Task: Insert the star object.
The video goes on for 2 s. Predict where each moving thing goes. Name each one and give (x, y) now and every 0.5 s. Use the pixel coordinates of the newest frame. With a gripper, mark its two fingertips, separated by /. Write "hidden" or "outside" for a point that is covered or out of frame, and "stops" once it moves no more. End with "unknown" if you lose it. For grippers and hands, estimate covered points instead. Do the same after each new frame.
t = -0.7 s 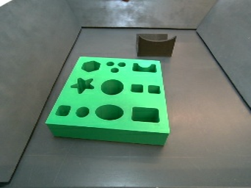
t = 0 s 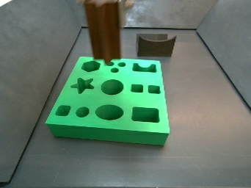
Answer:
brown star peg: (104, 31) (79, 58) (78, 65) (78, 69) (78, 74)
robot gripper: (90, 24)/(122, 26) (69, 54)/(94, 56) (67, 62)/(91, 64) (69, 68)/(92, 70) (71, 75)/(93, 77)

